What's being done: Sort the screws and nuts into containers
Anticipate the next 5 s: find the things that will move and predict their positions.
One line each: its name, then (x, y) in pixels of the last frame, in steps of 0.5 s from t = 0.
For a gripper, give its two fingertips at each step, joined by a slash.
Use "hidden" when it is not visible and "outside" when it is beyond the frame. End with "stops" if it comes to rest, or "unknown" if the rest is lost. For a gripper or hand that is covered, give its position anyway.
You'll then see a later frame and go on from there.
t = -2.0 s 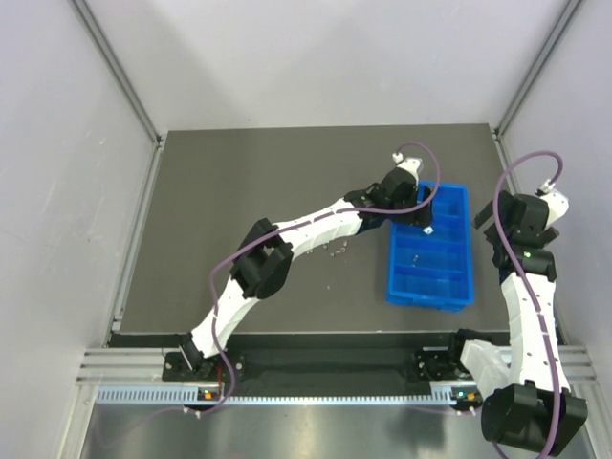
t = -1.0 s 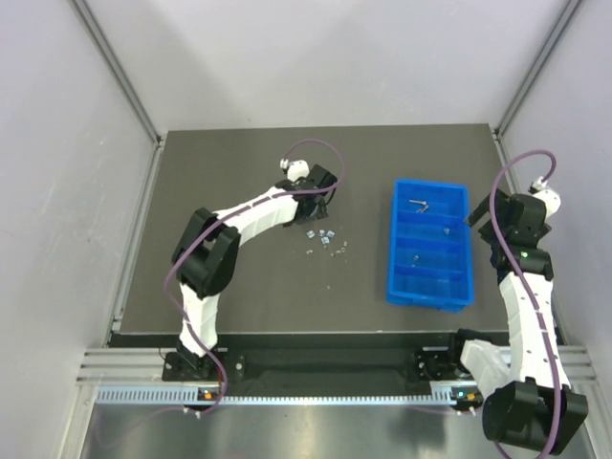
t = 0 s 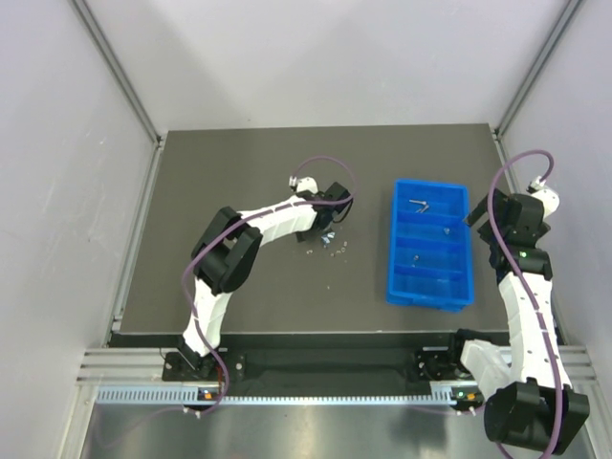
robot's left gripper: (301, 236)/(315, 232) (304, 235)/(307, 233) (325, 217)/(328, 216) (407, 204)/(410, 204) (410, 219)/(421, 221) (384, 200)/(415, 206) (297, 213)/(326, 208) (309, 231)/(332, 220) (310, 238)/(328, 225) (314, 238)/(325, 230) (319, 238)/(328, 232)

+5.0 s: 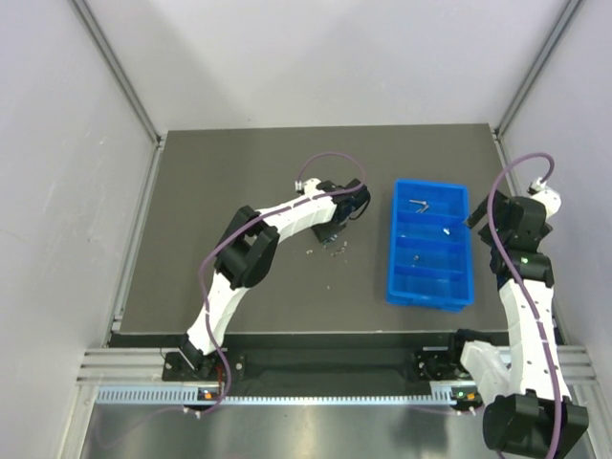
robot's left gripper: (319, 238)/(328, 233) (319, 239)/(327, 234) (319, 237)/(324, 234) (322, 234)/(327, 232) (400, 202)/(406, 202) (408, 221)/(426, 223) (391, 195)/(420, 197) (311, 235)/(335, 242) (316, 230)/(335, 239) (318, 236)/(334, 245) (321, 237)/(332, 243)
robot's right gripper: (476, 215)/(508, 237) (476, 218)/(508, 240) (477, 218)/(509, 239) (476, 219)/(507, 240) (482, 222)/(513, 245) (487, 223)/(520, 247) (486, 223)/(518, 247) (481, 223)/(513, 245) stops

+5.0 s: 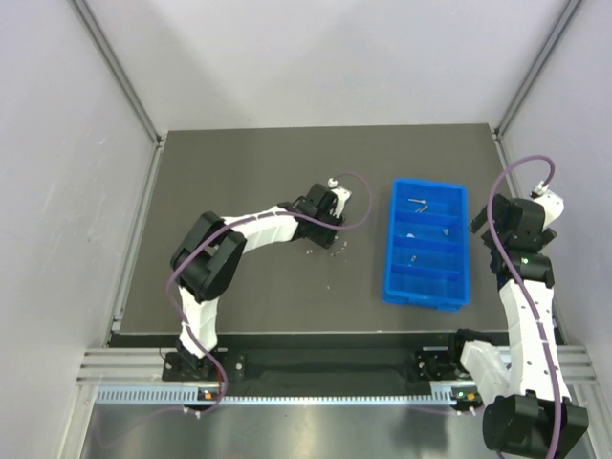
robot's left gripper: (322, 237)/(332, 243) (324, 237)/(332, 242) (325, 239)/(329, 242) (331, 229)/(336, 232) (420, 203)/(425, 206) (418, 222)/(423, 226) (390, 197)/(416, 207) (326, 216)/(351, 229) (323, 229)/(343, 240) (326, 231)/(340, 238) (331, 233)/(335, 235)

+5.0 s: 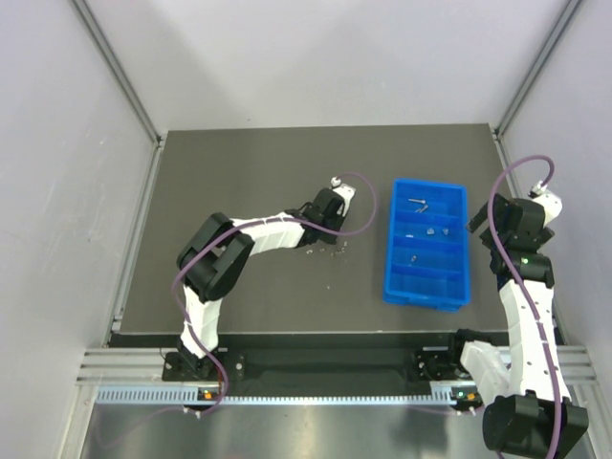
robot's left gripper: (331, 233)/(335, 235) (355, 215)/(360, 217) (428, 207)/(432, 209) (415, 215)/(427, 223) (373, 192)/(398, 202) (329, 230)/(350, 237) (337, 240)/(352, 246) (339, 242)/(352, 246) (345, 243)/(346, 244) (349, 242)/(350, 242) (407, 258)/(408, 259)

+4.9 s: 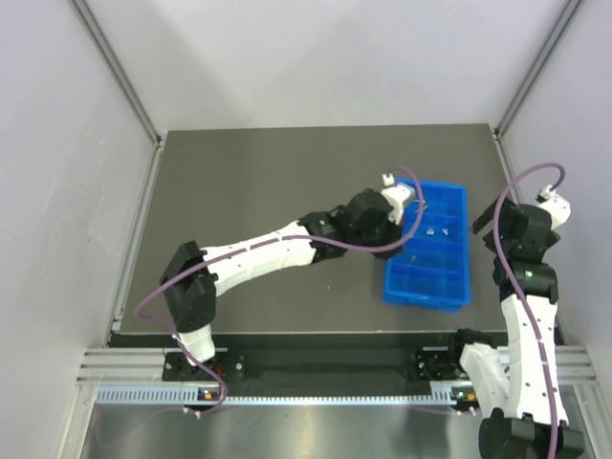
small hex nut: hidden hidden hidden (342, 250) (342, 250) hidden hidden hidden hidden hidden (427, 255)
robot's left gripper: (401, 249)/(402, 250) (416, 278)/(417, 279) (403, 255)/(422, 270) (338, 221)/(357, 227) (337, 240)/(352, 244) (337, 247)/(349, 250) (343, 250)/(346, 251) (345, 248)/(348, 249) (389, 229)/(392, 230) (409, 246)/(416, 250) (370, 218)/(393, 225)

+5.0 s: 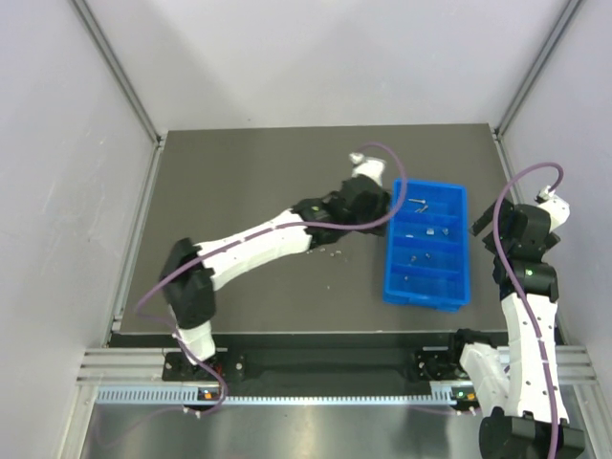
robot's left gripper: (361, 215)/(384, 220) (295, 237)/(316, 242) (305, 244)/(319, 253) (305, 248)/(316, 255) (310, 250)/(311, 251) (310, 250)/(311, 250) (372, 205)/(373, 205) (414, 230)/(415, 231) (423, 243)/(423, 244) (419, 276)/(420, 277) (398, 235)/(421, 252)

